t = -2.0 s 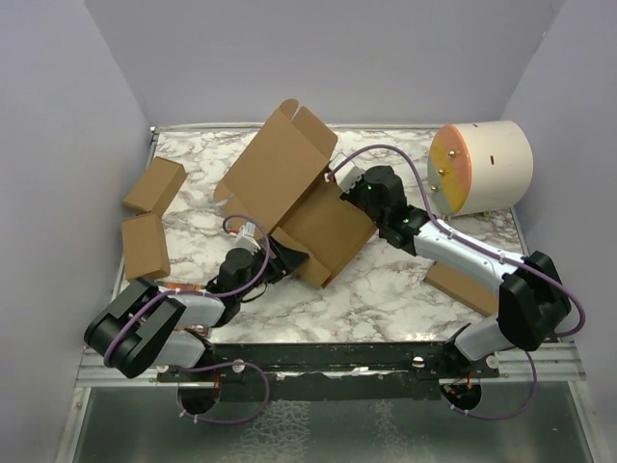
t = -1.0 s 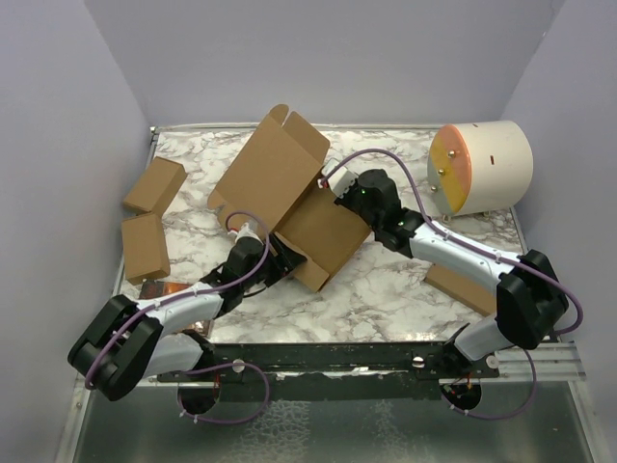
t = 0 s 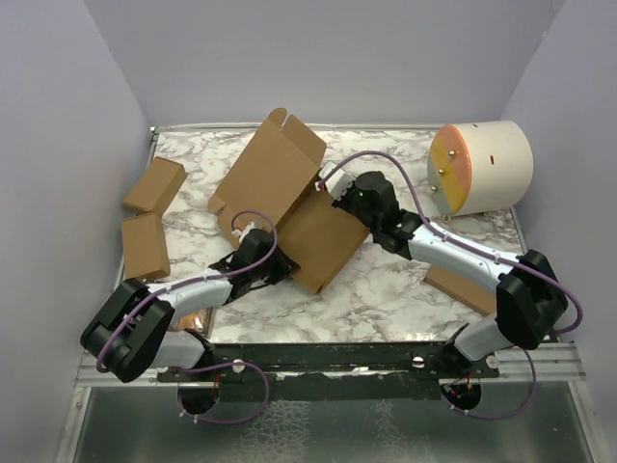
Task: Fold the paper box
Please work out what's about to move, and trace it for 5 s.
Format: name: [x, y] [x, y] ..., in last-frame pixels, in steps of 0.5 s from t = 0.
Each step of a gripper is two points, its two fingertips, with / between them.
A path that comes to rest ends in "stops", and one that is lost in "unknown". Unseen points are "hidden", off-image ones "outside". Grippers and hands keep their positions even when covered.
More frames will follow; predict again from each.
brown cardboard box with lid: [287, 202] [293, 202] [308, 203] [315, 209] stops
robot's left gripper: [294, 270]/[298, 267] [294, 268]/[296, 267] [284, 260]/[287, 259] [275, 246]/[280, 246] [271, 242]/[282, 242] [268, 239]/[284, 240] [261, 231]/[282, 231] [245, 224]/[278, 220] [239, 254]/[264, 236] [225, 293]/[243, 273] [227, 291]/[242, 272]
robot's right gripper: [347, 187]/[348, 185] [352, 190]/[354, 188] [359, 205]/[361, 203] [360, 222]/[365, 218] [354, 227]/[364, 220] [349, 230]/[364, 219] [353, 223]/[371, 210] [362, 216]/[379, 196] [351, 241]/[353, 217] [359, 251]/[362, 229] [360, 250]/[363, 228]

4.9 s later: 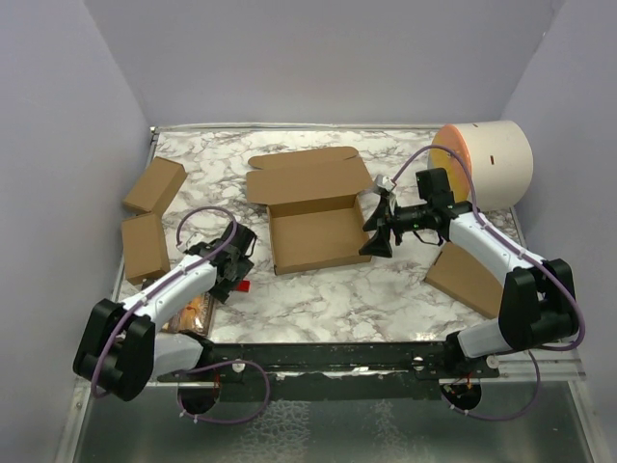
small red block: [232, 285] [235, 281] [233, 272] [266, 234] [309, 228] [323, 239] stops
robot's left gripper: [227, 292]/[243, 273] [230, 281]/[237, 273] [228, 271]/[234, 265] [263, 232]/[270, 229] [308, 225]/[315, 225] [320, 233]/[331, 237] [310, 211]/[330, 218] [219, 171]/[241, 161] [230, 180]/[240, 165] [246, 187]/[254, 178] [251, 182]/[255, 177]
robot's right gripper: [360, 250]/[363, 228] [360, 250]/[363, 228] [362, 249]/[365, 227] [365, 246]/[370, 224] [371, 241]/[376, 221] [372, 241]/[378, 221] [374, 240]/[380, 215] [360, 167]/[373, 150] [353, 163]/[370, 154] [351, 169]/[368, 162] [352, 172]/[369, 165]

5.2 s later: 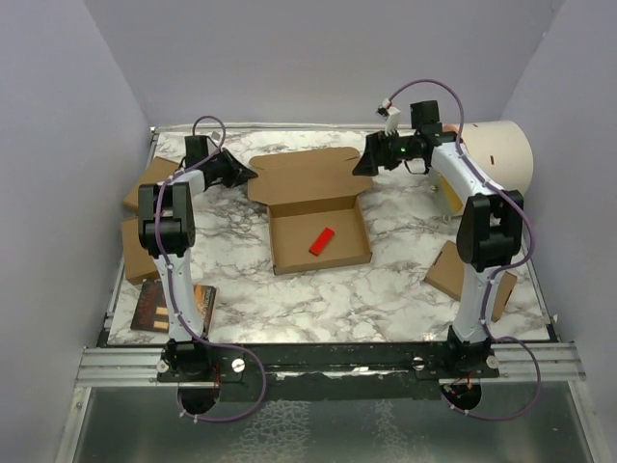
brown cardboard box with lid: [314, 208] [310, 230] [304, 229] [299, 227] [298, 222] [299, 213] [304, 195] [306, 192] [310, 187] [315, 179] [315, 181]
small red block: [321, 241] [317, 270] [310, 277] [304, 280] [301, 277] [303, 269] [311, 247] [317, 241] [322, 234] stops
robot's left gripper: [255, 175]/[255, 175] [251, 190]/[251, 190] [241, 190]/[241, 190] [239, 187]/[240, 187] [240, 182]/[240, 182] [240, 174]/[240, 174] [242, 166]/[245, 166] [241, 162]/[246, 162] [246, 163]/[247, 163] [259, 154]/[259, 154] [257, 153]/[258, 153]
robot's right gripper: [353, 173]/[369, 165] [355, 184]/[371, 175] [354, 186]/[370, 179] [352, 183]/[363, 178] [352, 181]/[354, 180] [354, 169]/[355, 168] [356, 154]/[357, 153] [357, 150]/[358, 148] [359, 143]/[359, 142] [365, 135]/[366, 134] [362, 140]/[363, 139]

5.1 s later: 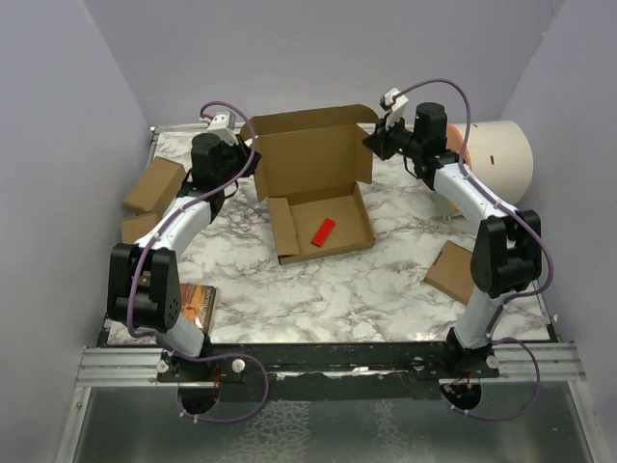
brown cardboard box with lid: [315, 181] [317, 183] [314, 187] [313, 188] [310, 187] [308, 187] stops
small red block: [323, 231] [326, 232] [323, 236] [322, 237] [317, 237] [312, 238] stops
robot's left gripper: [259, 154]/[259, 154] [250, 162]/[265, 160] [242, 199]/[259, 194] [266, 225]/[284, 221] [267, 230]/[271, 230] [264, 229]/[265, 229] [260, 230]/[266, 231] [261, 217]/[273, 218] [207, 177]/[230, 176] [214, 155]/[231, 164] [234, 162]/[242, 166]

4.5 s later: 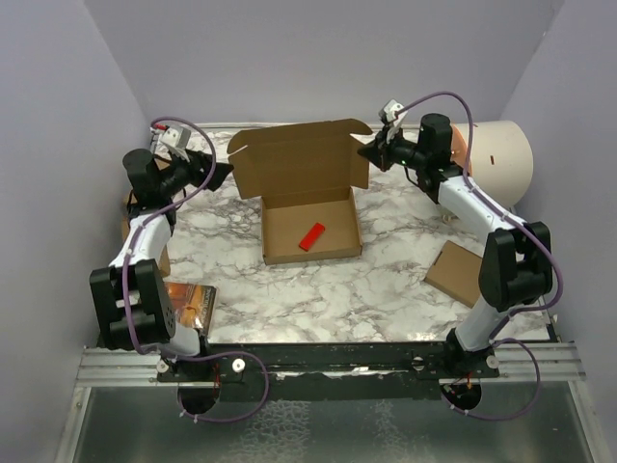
brown cardboard box with lid: [305, 188] [305, 188] [305, 188] [306, 186] [314, 178] [319, 176] [321, 177] [322, 182] [323, 187] [322, 194] [321, 198]
small red block: [311, 236] [311, 236] [310, 236] [309, 235] [321, 224] [324, 221] [323, 221] [322, 223] stops
robot's left gripper: [214, 156]/[231, 165] [234, 161]/[241, 166] [240, 163]/[244, 166] [246, 162]/[246, 163] [259, 158]/[259, 158] [265, 156]/[265, 156] [270, 156]/[270, 156] [273, 164]/[273, 164] [274, 171]/[275, 171] [275, 178]/[275, 178] [275, 185]/[275, 184]
robot's right gripper: [359, 151]/[360, 149] [357, 151]/[358, 149] [356, 151]/[358, 150] [357, 150]/[358, 149] [361, 137]/[362, 136] [358, 137]/[360, 136] [361, 142]/[362, 141] [364, 149]/[366, 148] [363, 153]/[365, 152] [364, 161]/[366, 161] [365, 166]/[367, 166]

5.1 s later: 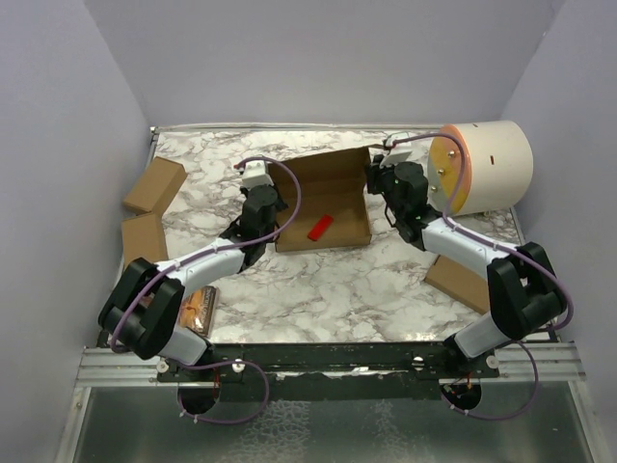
small red block: [320, 228] [320, 229] [321, 226] [323, 223] [322, 217] [319, 217] stops
robot's left gripper: [274, 185]/[275, 185] [274, 186]/[275, 186] [274, 186]/[275, 186] [274, 185]/[274, 185] [274, 187]/[274, 187] [275, 195]/[278, 195] [271, 206]/[288, 206] [278, 216]/[299, 225] [293, 174]/[299, 178] [284, 183]/[288, 184] [288, 190]/[292, 191]
robot's right gripper: [364, 167]/[367, 167] [363, 167]/[365, 167] [360, 161]/[363, 161] [357, 158]/[360, 158] [358, 166]/[361, 166] [361, 176]/[364, 175] [360, 181]/[362, 180] [360, 183]/[362, 182] [360, 187]/[363, 186] [360, 189]/[363, 188] [359, 196]/[367, 193]

